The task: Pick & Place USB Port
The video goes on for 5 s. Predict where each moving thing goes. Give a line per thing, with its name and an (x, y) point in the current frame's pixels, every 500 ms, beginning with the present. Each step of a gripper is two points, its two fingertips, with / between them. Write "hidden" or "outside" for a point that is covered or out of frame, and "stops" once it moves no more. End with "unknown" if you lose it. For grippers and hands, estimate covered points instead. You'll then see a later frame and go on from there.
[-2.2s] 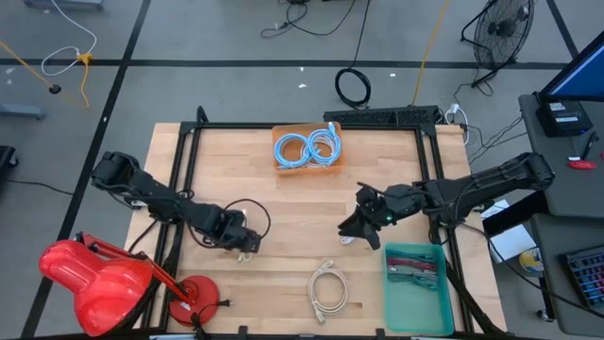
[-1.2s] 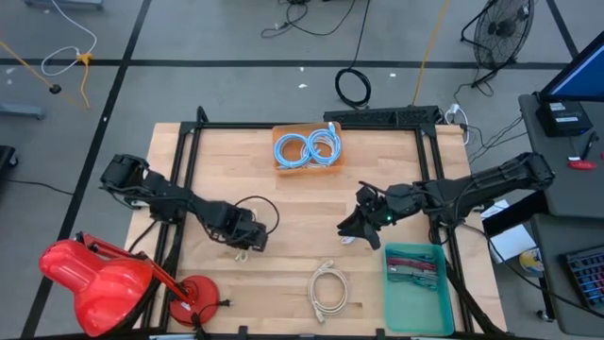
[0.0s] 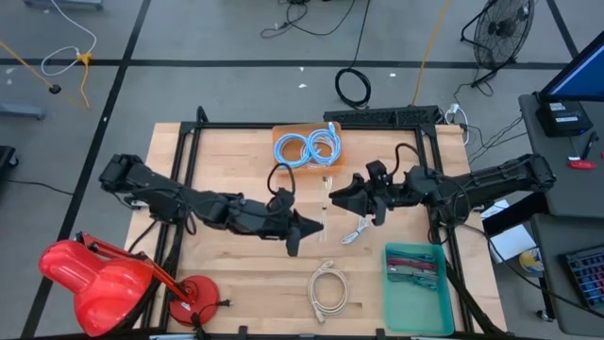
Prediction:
cream folded cable: (325, 208) (328, 198) (332, 196) (333, 198) (348, 213) (401, 257) (421, 292) (417, 299) (420, 297) stops
robot's left gripper: (324, 227)/(324, 227) (328, 217)/(328, 217) (332, 215)/(332, 215) (335, 214)/(335, 214) (333, 220)/(333, 223) (320, 219)/(319, 223) (311, 229)/(311, 232) (298, 240)/(297, 244) (295, 240)/(295, 245) stops
robot's right gripper: (333, 200)/(330, 195) (333, 199)/(329, 191) (332, 199)/(329, 192) (331, 197)/(330, 195) (334, 204)/(334, 204) (408, 264)/(408, 264) (425, 298)/(425, 298) (416, 301)/(416, 301) (415, 297)/(415, 297) stops

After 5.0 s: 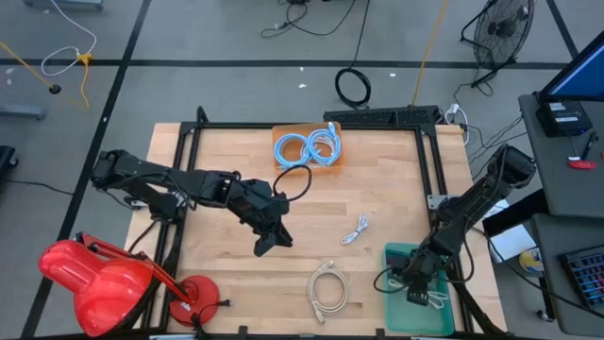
cream folded cable: (419, 293) (416, 297) (414, 300) (414, 300) (414, 300) (414, 299) (412, 286) (410, 274) stops
teal plastic tray: (417, 289) (417, 289) (417, 289) (417, 289) (417, 289) (417, 288) (416, 281) (414, 273) stops
robot's left gripper: (292, 242)/(292, 246) (293, 240)/(293, 244) (293, 240)/(293, 244) (292, 240)/(291, 245) (292, 240)/(291, 244) (290, 240)/(290, 245) (290, 240)/(290, 245) (291, 239)/(290, 244) (290, 239)/(290, 244) (288, 238)/(288, 243) (294, 229)/(294, 233)
robot's right gripper: (413, 293)/(413, 293) (410, 299)/(411, 294) (420, 309)/(420, 307) (425, 317)/(425, 317) (423, 316)/(423, 316) (420, 306)/(420, 306) (422, 297)/(422, 297) (419, 283)/(419, 283) (416, 275)/(416, 275) (412, 277)/(412, 277) (375, 251)/(375, 251)

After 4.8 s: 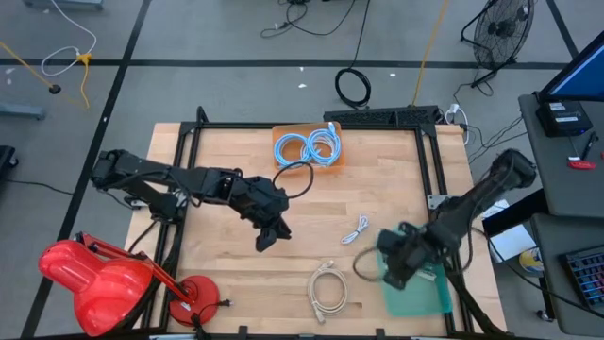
robot's right gripper: (390, 262)/(390, 262) (361, 230)/(361, 229) (355, 231)/(355, 225) (359, 235)/(357, 222) (357, 232)/(354, 221) (357, 239)/(355, 230) (361, 240)/(359, 231) (341, 226)/(341, 225) (366, 252)/(366, 251) (415, 290)/(415, 289) (419, 297)/(419, 296)

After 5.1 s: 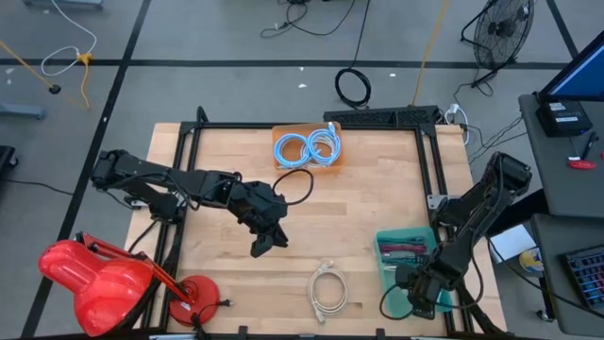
robot's left gripper: (287, 242)/(287, 247) (288, 240)/(288, 245) (288, 240)/(288, 244) (288, 240)/(288, 244) (288, 240)/(288, 244) (288, 240)/(288, 244) (289, 239)/(289, 244) (291, 240)/(290, 245) (292, 236)/(292, 240) (313, 232)/(313, 236) (343, 254)/(344, 255)
robot's right gripper: (418, 297)/(418, 297) (417, 292)/(417, 291) (412, 285)/(412, 284) (413, 281)/(413, 281) (414, 275)/(414, 275) (412, 279)/(413, 274) (410, 287)/(412, 279) (410, 284)/(412, 276) (387, 264)/(390, 258) (355, 223)/(356, 217) (371, 227)/(367, 220)

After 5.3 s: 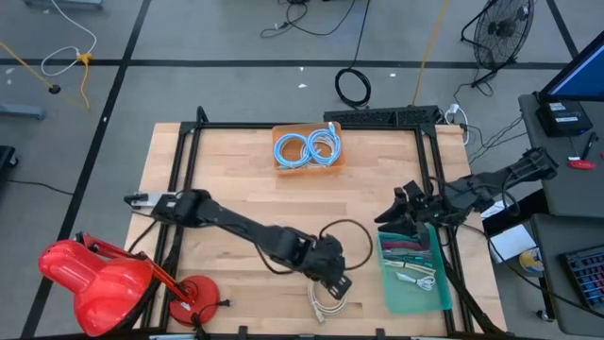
beige coiled cable: (327, 292) (327, 292) (327, 292) (327, 283) (332, 261) (328, 208) (322, 147) (315, 141) (309, 149) (303, 150) (297, 150)
robot's left gripper: (336, 274)/(339, 277) (304, 267)/(313, 273) (309, 271)/(319, 278) (308, 269)/(316, 275) (316, 253)/(318, 253) (314, 219)/(315, 218) (297, 148)/(299, 147) (290, 144)/(291, 143) (290, 159)/(292, 158) (283, 155)/(285, 154) (276, 159)/(278, 158)
robot's right gripper: (378, 228)/(375, 221) (382, 233)/(379, 226) (382, 233)/(379, 226) (382, 233)/(379, 226) (383, 235)/(380, 228) stops

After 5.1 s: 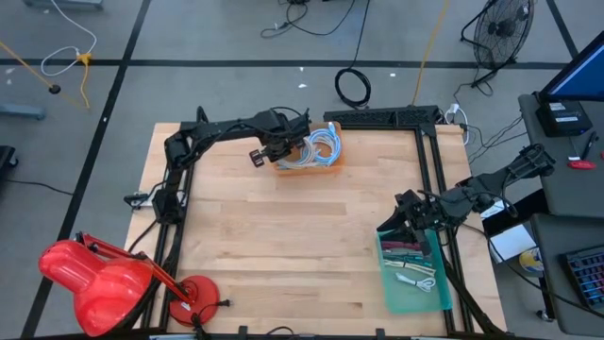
robot's left gripper: (276, 159)/(277, 158) (274, 159)/(280, 156) (270, 144)/(276, 143) (269, 138)/(273, 138) (269, 138)/(269, 138) (266, 144)/(266, 144) (274, 146)/(274, 146) (292, 135)/(292, 135) (310, 136)/(310, 136) (324, 154)/(324, 154) (318, 156)/(318, 156)
robot's right gripper: (381, 238)/(378, 231) (381, 238)/(378, 231) (381, 237)/(377, 230) (378, 232)/(375, 225) (377, 230)/(375, 223) (377, 230)/(375, 223) (377, 229)/(375, 222) (374, 228)/(372, 221) stops

